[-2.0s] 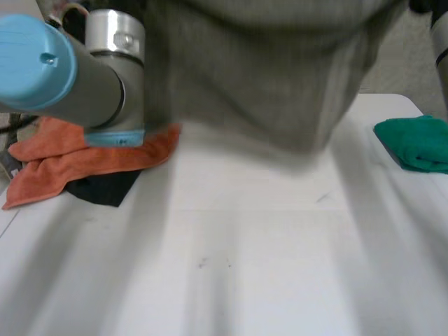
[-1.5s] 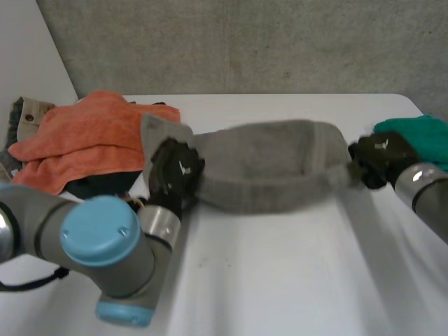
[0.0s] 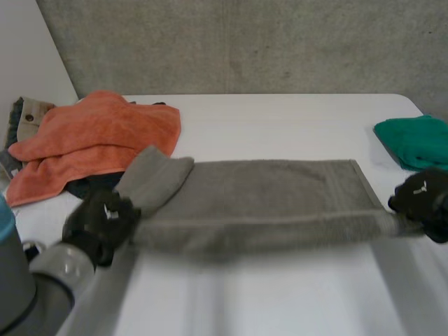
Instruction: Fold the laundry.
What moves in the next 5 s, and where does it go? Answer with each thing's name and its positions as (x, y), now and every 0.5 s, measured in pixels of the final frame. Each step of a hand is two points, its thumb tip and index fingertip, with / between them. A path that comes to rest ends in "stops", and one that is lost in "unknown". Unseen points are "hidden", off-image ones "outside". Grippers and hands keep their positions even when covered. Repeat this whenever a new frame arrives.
grey towel: (259, 203) (263, 132) (256, 118) (242, 173) (242, 176) (247, 186) (265, 209) (268, 209) (267, 204) (265, 201) (263, 207)
left robot hand: (132, 231)/(139, 216) (144, 157)/(149, 139) (160, 136)/(164, 117) (137, 195)/(143, 171) (135, 218)/(141, 192) (111, 224)/(120, 203) (132, 196)/(139, 178) (142, 189)/(151, 158) (147, 190)/(159, 141) (150, 190)/(164, 127) (147, 190)/(161, 124)
right robot hand: (417, 225)/(392, 205) (411, 149)/(394, 126) (387, 134)/(376, 111) (373, 197)/(360, 175) (374, 205)/(360, 183) (408, 225)/(389, 204) (415, 211)/(394, 192) (413, 210)/(394, 189) (411, 215)/(394, 191) (400, 218)/(382, 190) (350, 215)/(321, 178)

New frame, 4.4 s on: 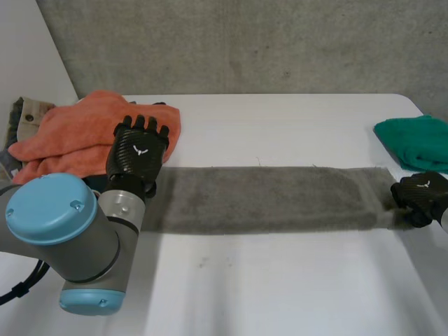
grey towel: (266, 200) (263, 205) (260, 211) (252, 214) (239, 215) (233, 215) (230, 214) (225, 214) (230, 208) (296, 140) (392, 97)
left robot hand: (151, 190)/(165, 128) (147, 190)/(162, 125) (144, 190)/(159, 122) (146, 184)/(160, 112) (153, 174)/(164, 97) (182, 208)/(190, 140) (210, 227)/(225, 163) (218, 180)/(249, 103) (220, 191)/(252, 116) (235, 191)/(272, 113) (256, 196)/(302, 117)
right robot hand: (410, 218)/(394, 192) (360, 215)/(333, 180) (310, 213)/(272, 168) (277, 215)/(233, 166) (254, 221)/(209, 170) (255, 230)/(221, 176) (260, 243)/(233, 187) (248, 262)/(210, 202) (241, 241)/(216, 204) (303, 158)/(286, 130) (406, 103)/(392, 77)

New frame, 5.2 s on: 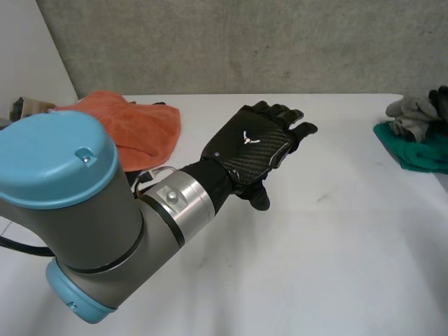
orange towel: (94, 144) (94, 144) (94, 144) (94, 144) (140, 149) (182, 159) (212, 187) (238, 196) (328, 206) (342, 214) (338, 216)
dark navy garment: (102, 161) (102, 161) hidden (102, 161) (129, 165) (153, 170) (168, 177) (176, 182) (176, 182) (156, 151) (93, 150)
khaki trousers: (49, 133) (49, 133) hidden (49, 133) (53, 135) (57, 137) (60, 139) (62, 140) (62, 140) (62, 144) (67, 138)
left robot hand: (263, 207)/(314, 128) (263, 211)/(314, 135) (227, 124)/(255, 30) (99, 158)/(120, 112) (163, 150)/(181, 114) (204, 148)/(220, 117) (158, 173)/(173, 123) (126, 183)/(143, 127) (188, 245)/(217, 189) (133, 141)/(136, 110) (138, 141)/(143, 98)
right robot hand: (445, 123)/(430, 98) outside outside (323, 211)/(286, 152) (343, 203)/(309, 140) (347, 200)/(317, 137) (289, 218)/(265, 167) (265, 195)/(249, 165) (347, 185)/(331, 157) (360, 196)/(342, 167) (353, 200)/(335, 170)

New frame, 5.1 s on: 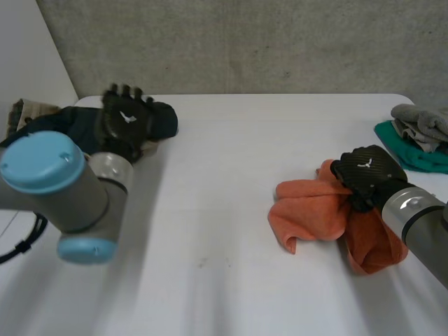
orange towel: (337, 216) (332, 226) (327, 237) (321, 234) (317, 189) (330, 169) (308, 183) (285, 178) (290, 167) (293, 171) (291, 179)
left robot hand: (143, 148)/(150, 100) (184, 195)/(197, 149) (224, 242)/(244, 198) (243, 250)/(263, 204) (218, 204)/(231, 145) (247, 211)/(256, 160) (227, 176)/(232, 150) (172, 94)/(177, 55) (173, 132)/(183, 73) (193, 174)/(204, 124) (208, 166)/(217, 134)
right robot hand: (352, 200)/(334, 170) (355, 204)/(336, 179) (359, 209)/(337, 187) (357, 196)/(337, 177) (351, 134)/(335, 108) (348, 79)/(335, 51) (355, 104)/(341, 82) (357, 106)/(343, 83) (349, 114)/(333, 90) (342, 130)/(325, 106) (338, 127)/(323, 102)

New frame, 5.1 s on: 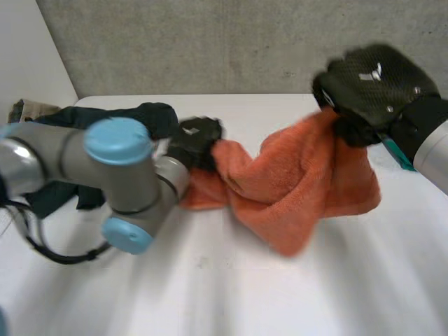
orange towel: (290, 181) (259, 160) (255, 136) (255, 207) (242, 212) (243, 212) (242, 212) (242, 211) (218, 185) (216, 169) (226, 157)
left robot hand: (211, 165)/(220, 136) (176, 123)/(183, 98) (190, 153)/(197, 129) (154, 203)/(179, 139) (130, 181)/(145, 145) (143, 210)/(160, 196) (122, 162)/(136, 146) (123, 192)/(134, 174) (109, 132)/(117, 110) (111, 78)/(121, 50) (110, 108)/(125, 74)
right robot hand: (337, 126)/(322, 102) (339, 136)/(323, 116) (337, 160)/(322, 139) (352, 200)/(314, 142) (346, 215)/(307, 163) (354, 210)/(316, 158) (355, 195)/(319, 144) (354, 204)/(319, 153) (348, 195)/(311, 145) (305, 202)/(274, 155) (363, 150)/(340, 119)

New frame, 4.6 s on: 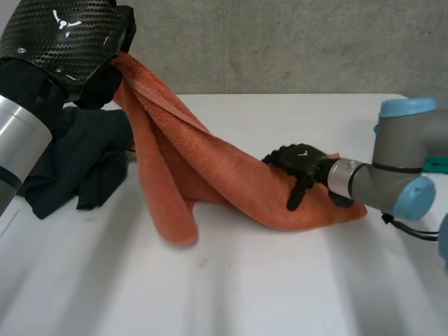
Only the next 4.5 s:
orange towel: (221, 169) (227, 154) (234, 70) (259, 188) (270, 186) (265, 172) (248, 180) (230, 216) (234, 234) (237, 221)
left robot hand: (115, 78)/(126, 49) (109, 116)/(125, 81) (118, 35)/(126, 14) (153, 178)/(162, 158) (142, 175)/(153, 155) (125, 153)/(137, 128) (108, 132)/(120, 104) (108, 136)/(121, 112) (122, 163)/(134, 144) (107, 152)/(120, 129)
right robot hand: (291, 207)/(264, 162) (382, 135)/(358, 108) (380, 74)/(362, 43) (348, 210)/(323, 167) (386, 177)/(363, 135) (395, 161)/(373, 132) (417, 147)/(396, 126) (423, 165)/(400, 138) (372, 227)/(346, 190) (365, 219)/(344, 189)

